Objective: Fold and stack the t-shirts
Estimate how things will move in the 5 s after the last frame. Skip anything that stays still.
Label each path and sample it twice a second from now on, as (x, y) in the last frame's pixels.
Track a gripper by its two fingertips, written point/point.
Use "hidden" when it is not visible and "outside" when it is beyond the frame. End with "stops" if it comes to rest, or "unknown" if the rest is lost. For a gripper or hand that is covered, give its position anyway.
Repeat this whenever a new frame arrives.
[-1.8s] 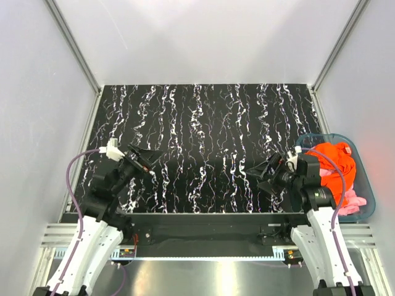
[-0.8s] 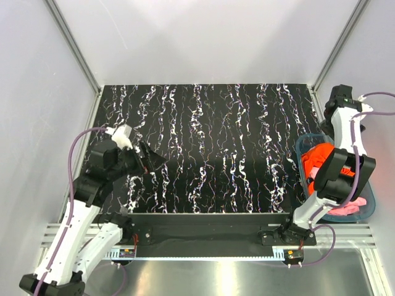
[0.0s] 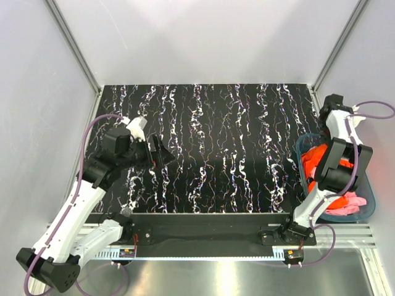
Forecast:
orange t-shirt: (328, 175) (336, 110) (294, 99) (226, 164) (233, 183) (245, 180) (250, 179) (249, 180) (248, 179) (248, 171) (251, 151)
robot's left gripper: (157, 159)/(174, 157) (163, 162)/(179, 157) (157, 156)/(171, 150) (158, 167)/(172, 157) (181, 183)/(195, 179) (200, 180)/(208, 179) (211, 196)/(221, 195) (221, 197)/(226, 194) (223, 195)/(223, 195) (216, 166)/(216, 166) (203, 104)/(203, 104)
robot's right gripper: (334, 149)/(334, 149) (389, 70)/(389, 70) (297, 43)/(297, 43) (233, 174)/(234, 175) (259, 168)/(260, 169) (245, 162)/(256, 164) (236, 177)/(244, 178) (234, 185)/(242, 187) (233, 192)/(237, 192) (250, 150)/(250, 150) (291, 83)/(291, 83)

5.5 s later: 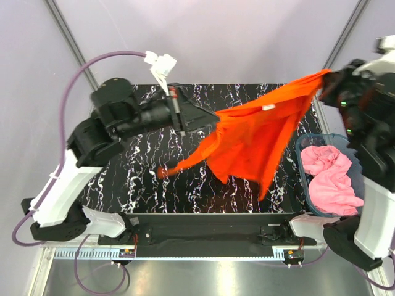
orange t-shirt: (253, 131) (269, 133) (216, 163) (206, 170) (206, 169) (203, 165) (196, 151) stops
robot's left gripper: (218, 115)/(218, 115) (211, 124)/(211, 124) (148, 159)/(148, 159) (130, 167)/(141, 161) (177, 160)/(183, 159) (173, 153)/(180, 150) (165, 136)/(174, 132) (161, 179)/(169, 176) (158, 206)/(164, 201) (160, 209)/(167, 201) (162, 205)/(162, 205)
robot's right gripper: (327, 71)/(327, 71) (323, 38)/(323, 38) (203, 110)/(204, 110) (217, 128)/(228, 130) (246, 165)/(260, 169) (240, 157)/(253, 160) (236, 135)/(248, 136) (242, 150)/(257, 155) (243, 166)/(257, 174) (243, 168)/(257, 176) (244, 169)/(257, 178)

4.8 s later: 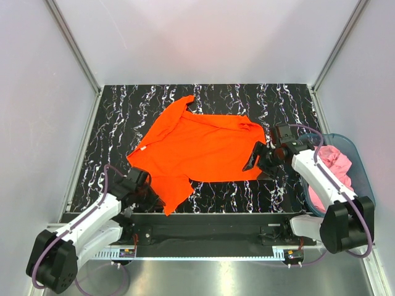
orange t-shirt: (196, 151) (196, 150) (197, 149) (198, 149) (198, 148) (199, 147) (199, 147) (200, 146) (202, 137) (189, 133) (164, 178)
robot's left gripper: (162, 206)/(164, 204) (163, 199)/(163, 199) (165, 189)/(165, 189) (166, 187)/(166, 187) (168, 185)/(168, 185) (170, 181)/(170, 181) (170, 181)/(170, 181) (170, 180)/(170, 180) (167, 140)/(167, 140) (127, 89)/(127, 89) (84, 106)/(84, 106)
robot's right gripper: (243, 169)/(257, 177) (262, 171)/(268, 178) (267, 171)/(273, 178) (270, 171)/(274, 177) (272, 172)/(278, 178) (267, 176)/(272, 182) (268, 176)/(273, 181) (269, 174)/(269, 174) (269, 147)/(269, 147) (288, 123)/(288, 123) (303, 133)/(303, 133)

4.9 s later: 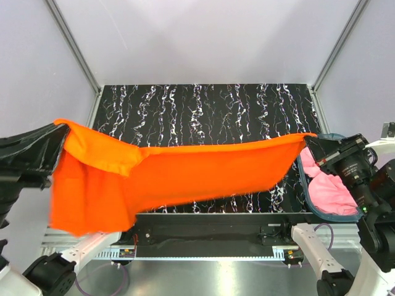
orange t-shirt: (154, 177) (205, 181) (205, 175) (205, 168) (206, 162) (205, 163) stops
robot's left gripper: (71, 113)/(71, 113) (144, 98)/(144, 98) (167, 96)/(167, 96) (169, 96)/(169, 96) (167, 108)/(167, 108) (162, 123)/(162, 123) (160, 134)/(160, 134) (158, 145)/(161, 143) (146, 128)/(153, 123) (152, 128)/(158, 123) (153, 124)/(159, 119)
robot's right gripper: (306, 133)/(306, 133) (277, 124)/(277, 124) (275, 120)/(275, 120) (273, 118)/(273, 118) (273, 129)/(273, 129) (276, 133)/(276, 133) (275, 139)/(275, 139) (275, 142)/(275, 142) (271, 139)/(276, 143) (266, 134)/(272, 139) (264, 133)/(271, 139)

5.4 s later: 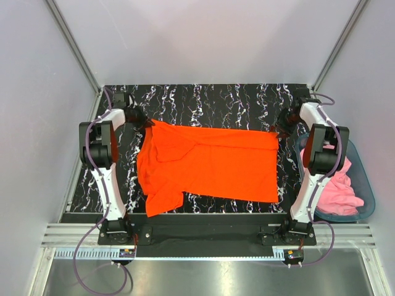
robot's left gripper: (153, 124)/(153, 124) (148, 127)/(150, 125) (147, 121)/(153, 114) (151, 121)/(151, 121) (141, 123)/(149, 116) (147, 140)/(158, 133) (156, 155)/(166, 149) (163, 141)/(163, 141) (165, 132)/(165, 132) (165, 129)/(165, 129) (166, 129)/(166, 129)
robot's right gripper: (270, 131)/(277, 136) (270, 135)/(272, 137) (270, 135)/(272, 137) (271, 135)/(272, 137) (271, 134)/(273, 136) (246, 117)/(254, 122) (204, 141)/(212, 145) (199, 146)/(200, 147) (188, 146)/(189, 147) (185, 146)/(187, 148) (181, 143)/(185, 147)

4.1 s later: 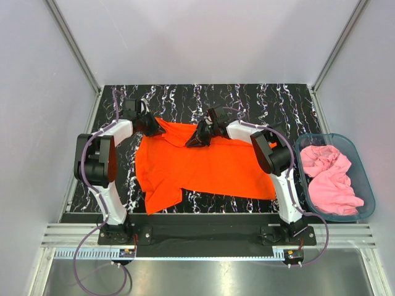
robot's left gripper: (165, 132)/(165, 132) (166, 129)/(166, 129) (166, 129)/(166, 129) (166, 135)/(166, 135) (163, 138)/(163, 138) (161, 152)/(161, 152) (157, 160)/(158, 160) (148, 159)/(156, 153) (143, 119)/(151, 114) (150, 123)/(155, 119) (146, 123)/(146, 123)
robot's right gripper: (186, 145)/(188, 146) (183, 145)/(186, 148) (180, 142)/(184, 146) (181, 141)/(181, 141) (181, 145)/(181, 146) (184, 151)/(184, 151) (186, 153)/(186, 153) (188, 155)/(191, 158) (220, 139)/(224, 143) (231, 136)/(236, 141) (245, 135)/(250, 139)

